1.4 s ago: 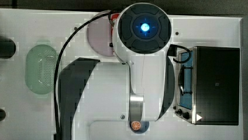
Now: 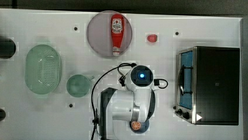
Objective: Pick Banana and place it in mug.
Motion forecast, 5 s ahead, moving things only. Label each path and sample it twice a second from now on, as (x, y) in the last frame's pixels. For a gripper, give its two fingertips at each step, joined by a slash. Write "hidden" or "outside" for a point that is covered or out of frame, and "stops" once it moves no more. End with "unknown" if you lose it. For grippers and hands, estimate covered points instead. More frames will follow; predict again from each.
yellow peeled banana: hidden hidden hidden hidden hidden hidden hidden (77, 98) (72, 96) hidden hidden
robot gripper: (129, 80)/(147, 81) (128, 82)/(145, 82) (128, 85)/(143, 82) (132, 84)/(138, 82) (132, 86)/(139, 83) (128, 95)/(137, 91) (101, 96)/(107, 95) (77, 98)/(81, 99) (72, 96)/(77, 97) (75, 92)/(83, 92) (73, 89)/(85, 89)

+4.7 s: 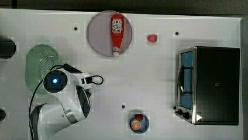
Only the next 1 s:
robot gripper: (76, 90)/(86, 90) (76, 88)/(92, 88) (85, 85)/(110, 84)

